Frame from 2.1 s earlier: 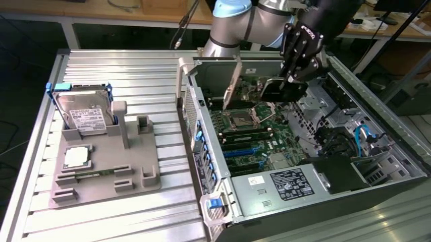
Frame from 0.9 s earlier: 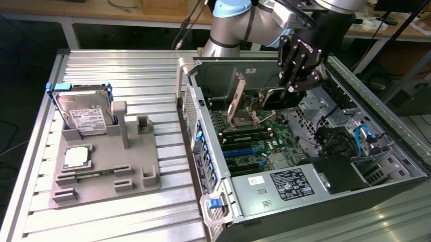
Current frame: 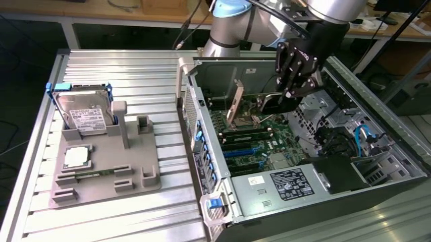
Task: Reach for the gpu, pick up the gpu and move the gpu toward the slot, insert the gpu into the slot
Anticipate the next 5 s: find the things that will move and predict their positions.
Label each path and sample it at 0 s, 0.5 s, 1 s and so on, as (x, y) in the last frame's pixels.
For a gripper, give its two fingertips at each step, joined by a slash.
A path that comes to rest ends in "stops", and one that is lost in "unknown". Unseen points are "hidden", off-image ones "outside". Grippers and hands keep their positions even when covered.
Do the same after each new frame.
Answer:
graphics card with metal bracket: (262, 104) (260, 107) (259, 110) (257, 114) (256, 117) (255, 119) (254, 122) (252, 124) (250, 126) (248, 128) (247, 130)
gripper: (278, 96)/(282, 101) (277, 99)/(281, 104) (273, 102)/(277, 107) (272, 105)/(276, 111) (272, 109)/(276, 115) (271, 112)/(275, 118) (270, 115)/(273, 121) (266, 117)/(269, 123) (264, 119)/(267, 125) (263, 121)/(266, 127) (261, 123)/(264, 129)

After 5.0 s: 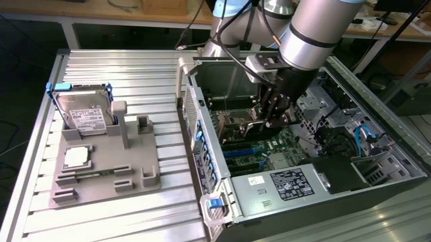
graphics card with metal bracket: (247, 130) (246, 132) (244, 133) (243, 134) (242, 135) (242, 136) (241, 137) (241, 138) stops
gripper: (261, 123)/(264, 129) (259, 125)/(262, 131) (258, 127)/(261, 132) (257, 128)/(260, 134) (255, 129)/(258, 135) (255, 129)/(258, 135) (255, 129)/(257, 135) (254, 130)/(257, 136) (254, 132)/(256, 138) stops

